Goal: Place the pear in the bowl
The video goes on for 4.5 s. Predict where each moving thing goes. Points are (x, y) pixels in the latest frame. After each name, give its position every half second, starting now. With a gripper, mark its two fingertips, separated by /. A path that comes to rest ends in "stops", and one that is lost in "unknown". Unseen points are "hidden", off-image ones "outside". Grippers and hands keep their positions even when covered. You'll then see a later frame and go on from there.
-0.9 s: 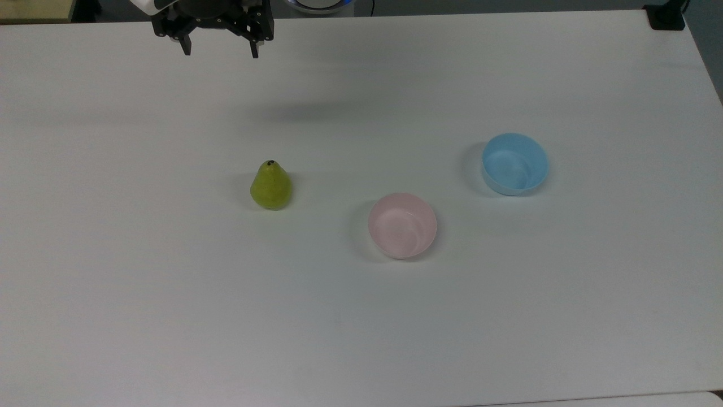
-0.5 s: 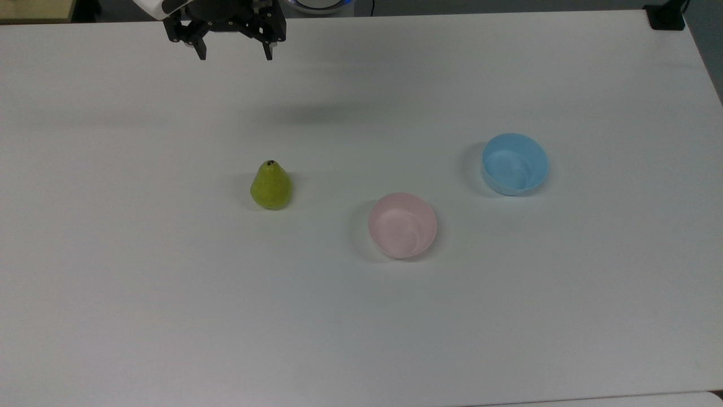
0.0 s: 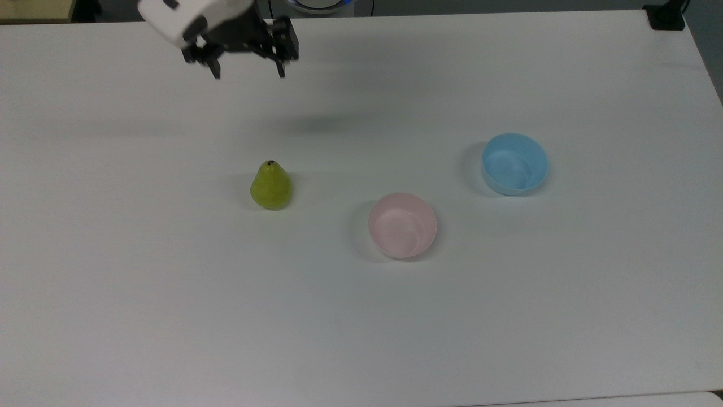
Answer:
green pear: (271, 187) (271, 187) (271, 187) (270, 184) (279, 174) (337, 189) (388, 215) (401, 229) stops
gripper: (222, 78)/(280, 76) (238, 158)/(291, 156) (251, 196)/(299, 194) (254, 198)/(292, 197) (249, 177)/(289, 177) (320, 196)/(362, 196) (367, 223)/(407, 222) (384, 236)/(425, 235) (379, 234)/(432, 233) (309, 166)/(368, 171)

